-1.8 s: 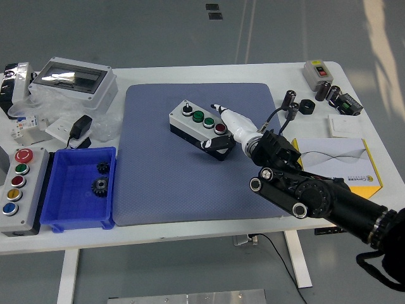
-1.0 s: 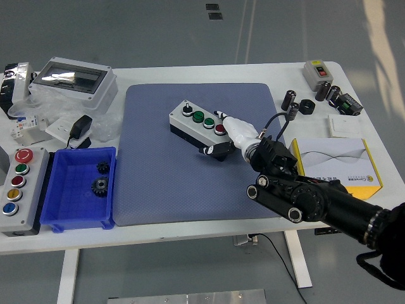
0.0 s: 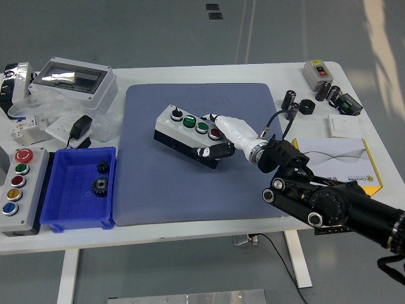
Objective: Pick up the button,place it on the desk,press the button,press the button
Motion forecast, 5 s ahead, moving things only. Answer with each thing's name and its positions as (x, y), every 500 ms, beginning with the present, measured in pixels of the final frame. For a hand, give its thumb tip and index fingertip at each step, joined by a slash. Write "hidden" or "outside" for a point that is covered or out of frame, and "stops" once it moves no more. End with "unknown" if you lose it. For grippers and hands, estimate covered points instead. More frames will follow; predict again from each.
grey push-button control box: (192, 136) (189, 161) (206, 167) (208, 166) (210, 166) (213, 167) stops
white and black robot hand: (192, 151)/(201, 118) (197, 178)/(190, 139) (213, 182)/(207, 146) (216, 182)/(208, 146) (218, 181)/(210, 146) (221, 181)/(211, 146) (225, 177)/(212, 144) (226, 174)/(212, 139) (228, 172)/(215, 137) (231, 171)/(218, 136) (232, 171)/(221, 136)

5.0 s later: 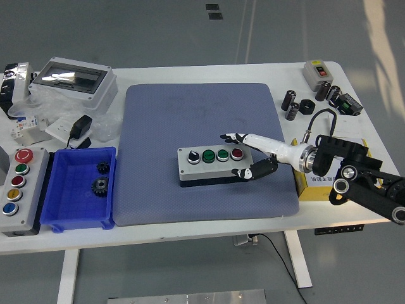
white and black robot hand: (232, 171)/(221, 136) (237, 161)/(227, 125) (248, 148)/(238, 111) (247, 149)/(231, 122) (236, 155)/(221, 143) (233, 162)/(220, 157) (235, 159)/(220, 153) (239, 140)/(223, 132) (318, 90)/(311, 77) (390, 87)/(389, 65) (404, 95)/(404, 67)

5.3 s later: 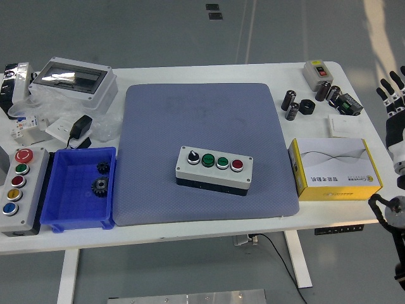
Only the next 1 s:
white and black robot hand: (404, 95)/(402, 67) (404, 95)/(397, 68) (401, 94)/(389, 70)

